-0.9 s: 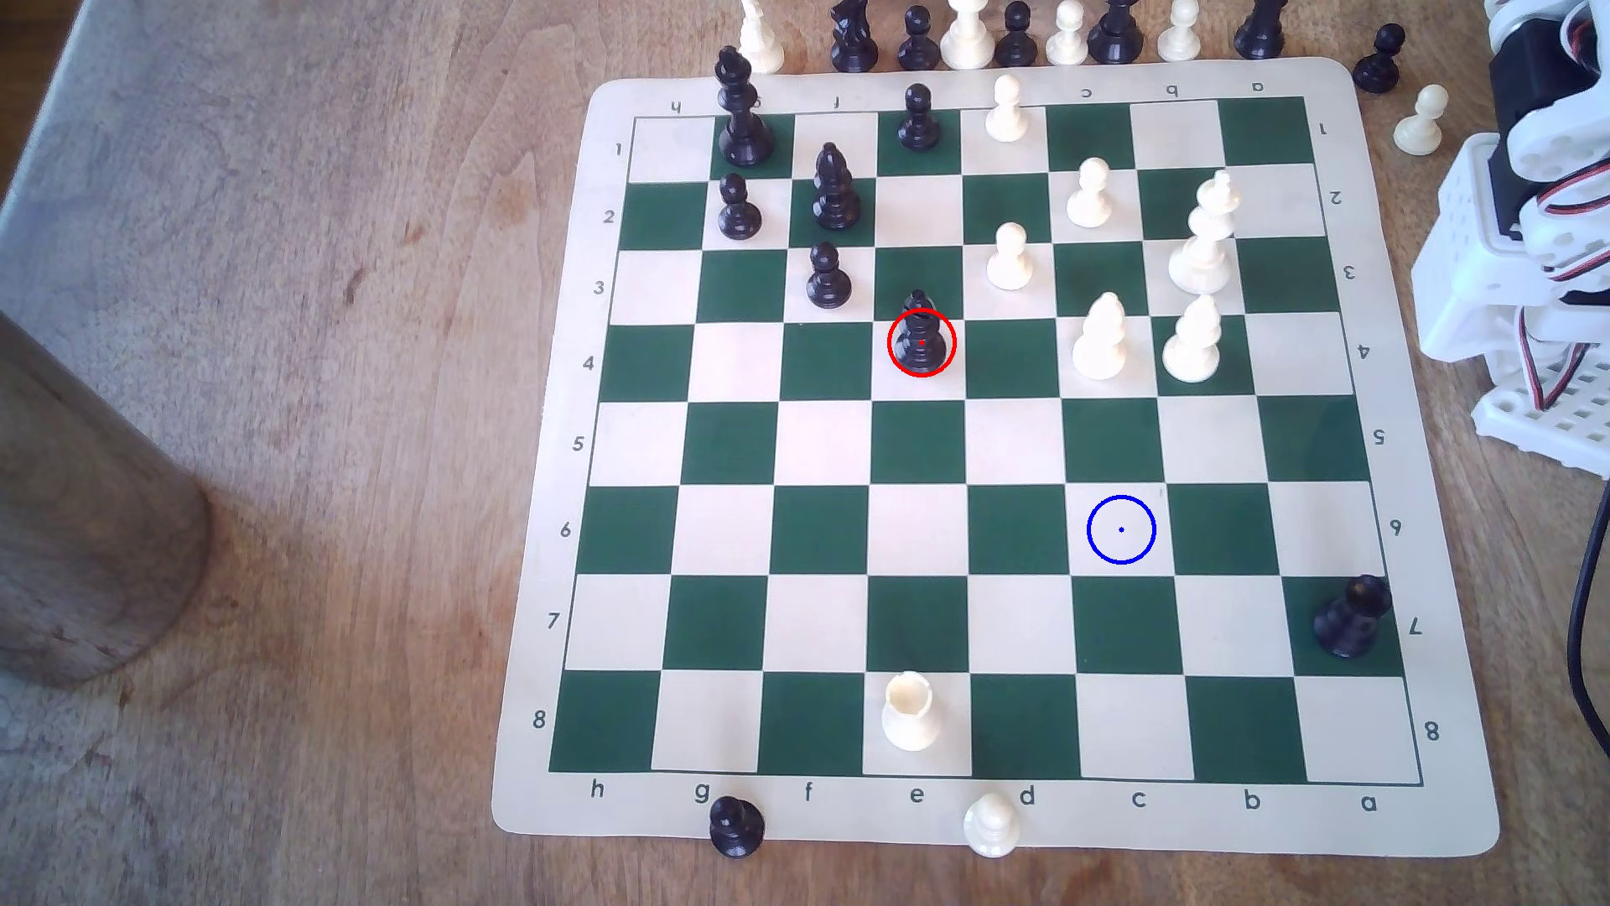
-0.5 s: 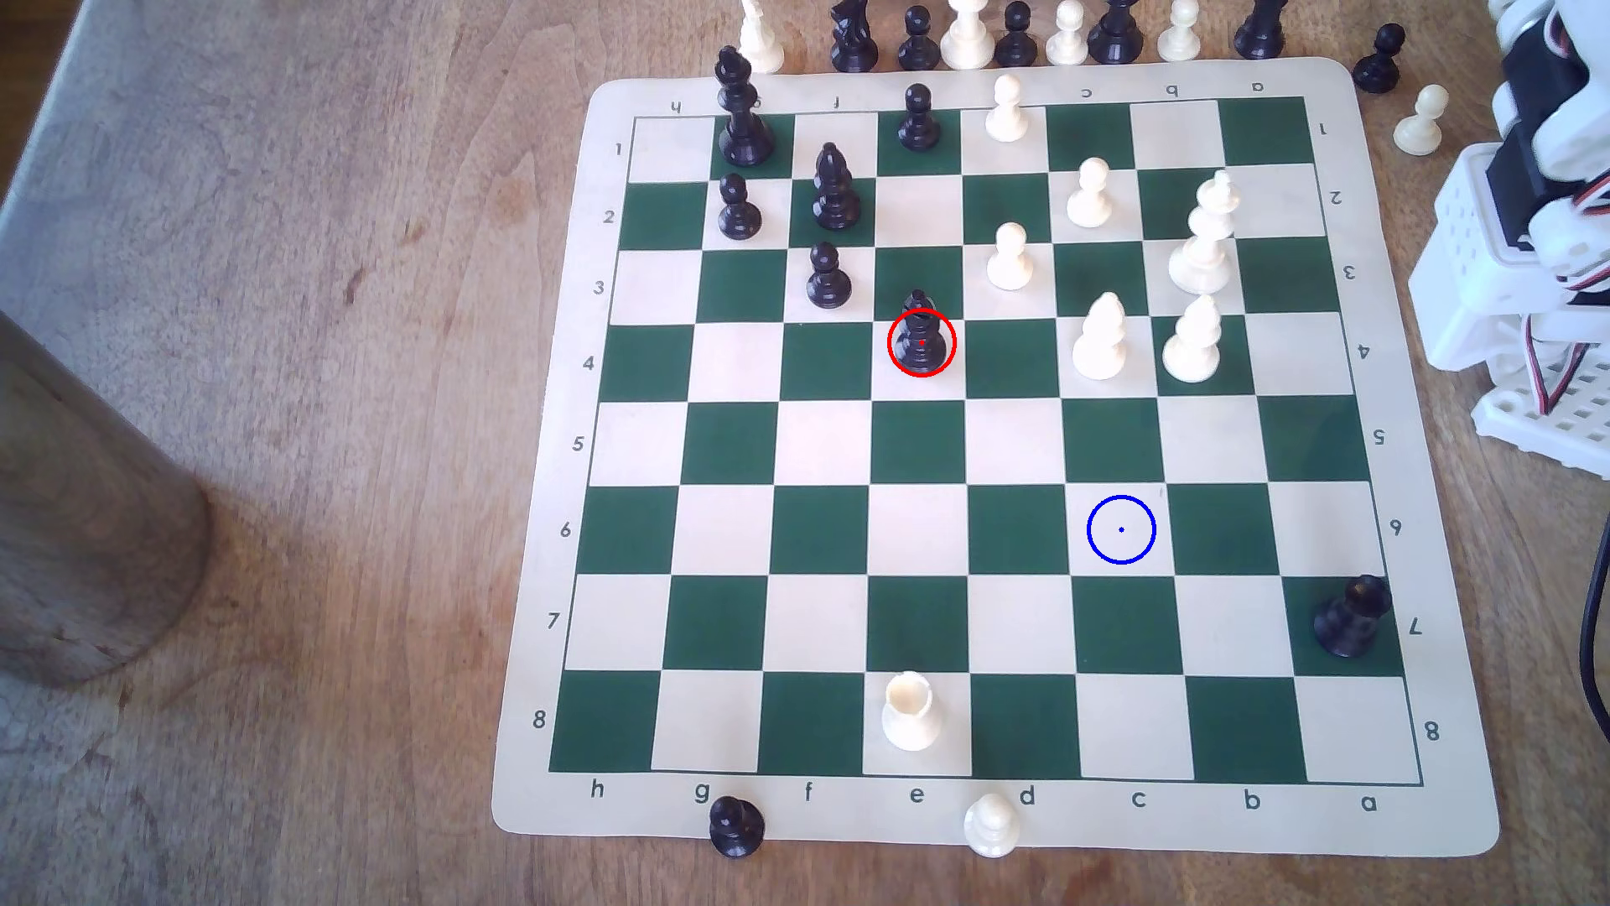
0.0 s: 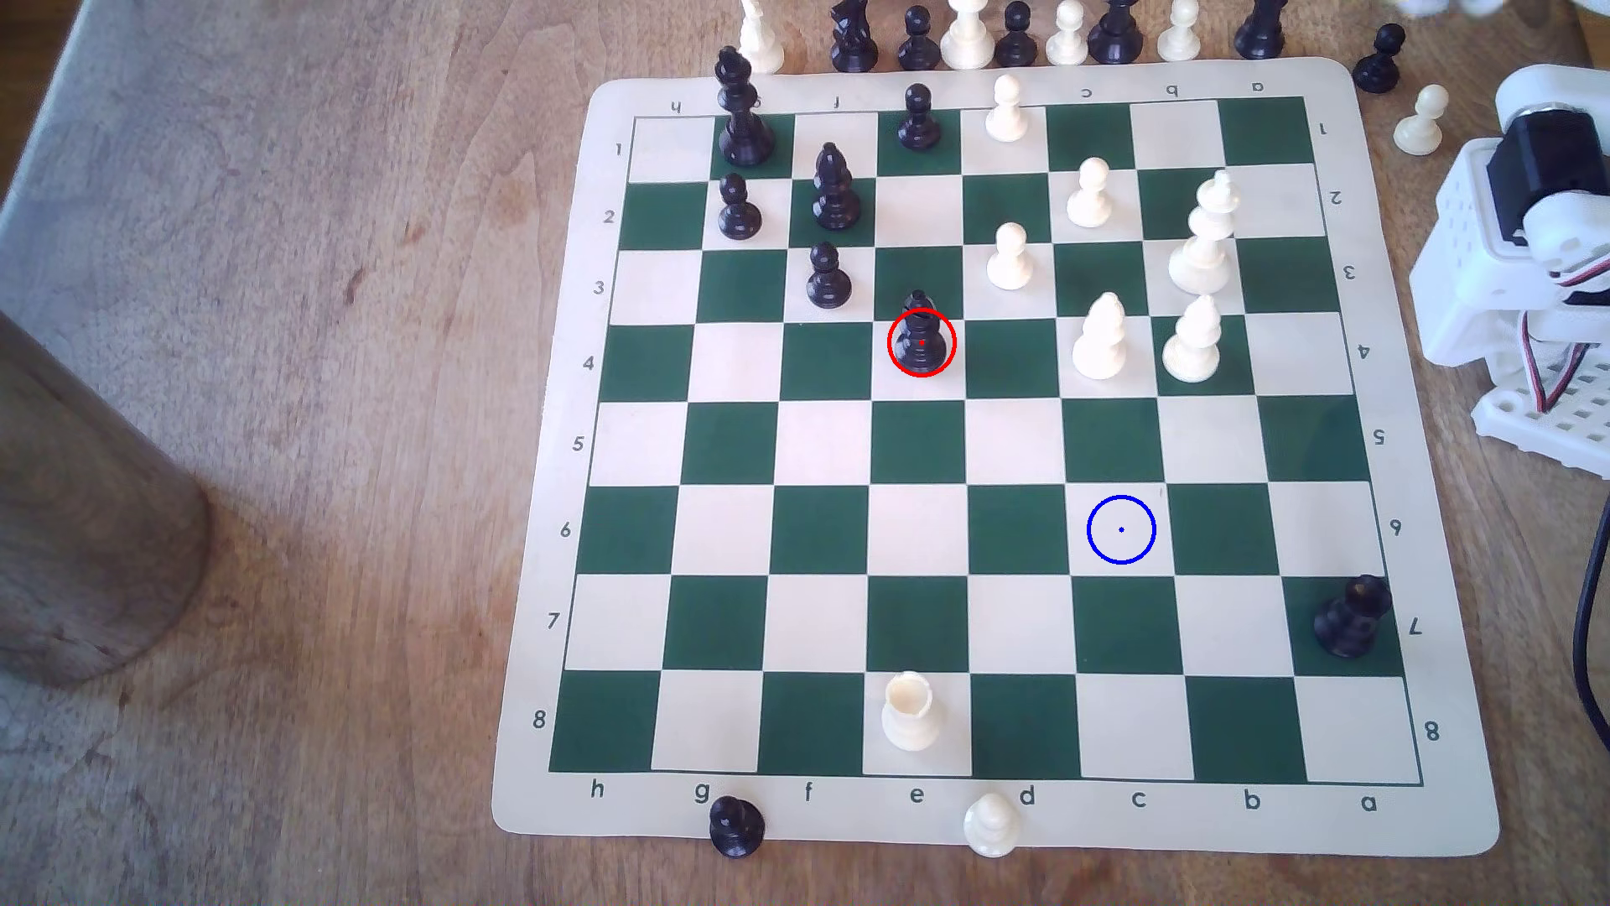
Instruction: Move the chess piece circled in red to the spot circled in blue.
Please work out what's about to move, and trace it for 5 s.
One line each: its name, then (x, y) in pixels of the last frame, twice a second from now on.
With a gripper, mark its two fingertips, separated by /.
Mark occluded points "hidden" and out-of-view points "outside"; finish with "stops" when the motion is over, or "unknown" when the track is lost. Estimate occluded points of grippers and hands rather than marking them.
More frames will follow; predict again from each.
black chess piece: (921, 335) (921, 335) (921, 335) (921, 335) (921, 335) (921, 335) (921, 335) (921, 335) (925, 302) (1039, 358) (1130, 441)
gripper: outside (1140, 112)/(1140, 116) (1035, 166)/(1032, 182) (934, 233)/(917, 266) (918, 275)/(898, 310) (903, 292)/(885, 324) (910, 312)/(894, 341) (904, 315)/(896, 331) (914, 281)/(906, 297) (1029, 310)/(1025, 328) (1132, 415)/(1134, 435)

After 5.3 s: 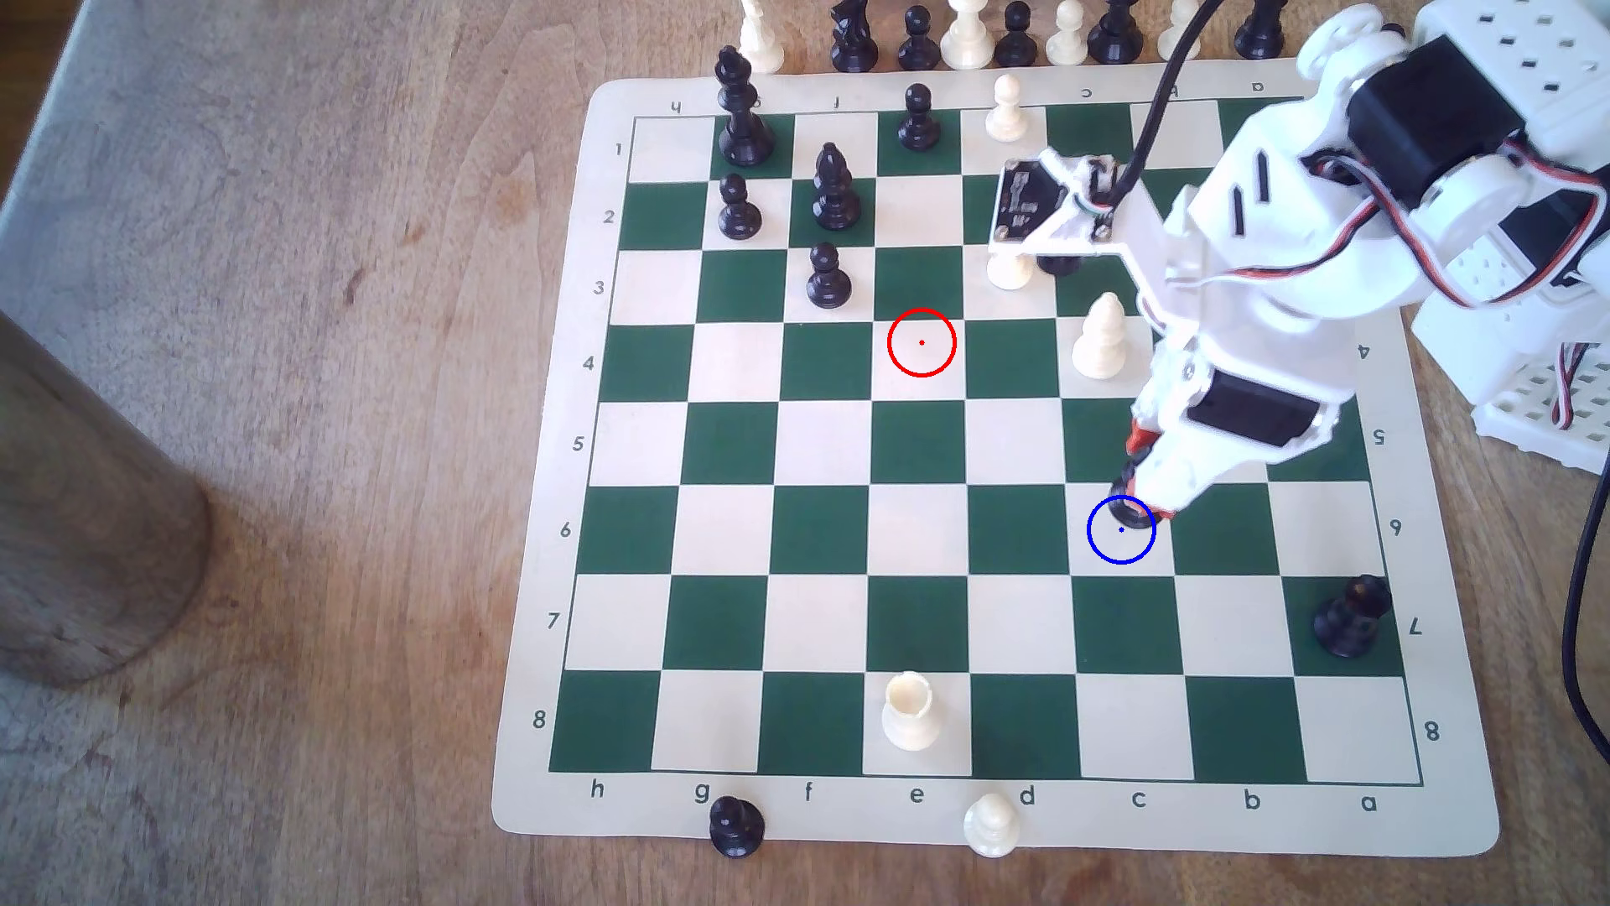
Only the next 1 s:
black chess piece: (1137, 496) (1127, 516) (1114, 521)
gripper: (1127, 468)/(1130, 489) (1111, 495)/(1113, 515) (1090, 502)/(1091, 522)

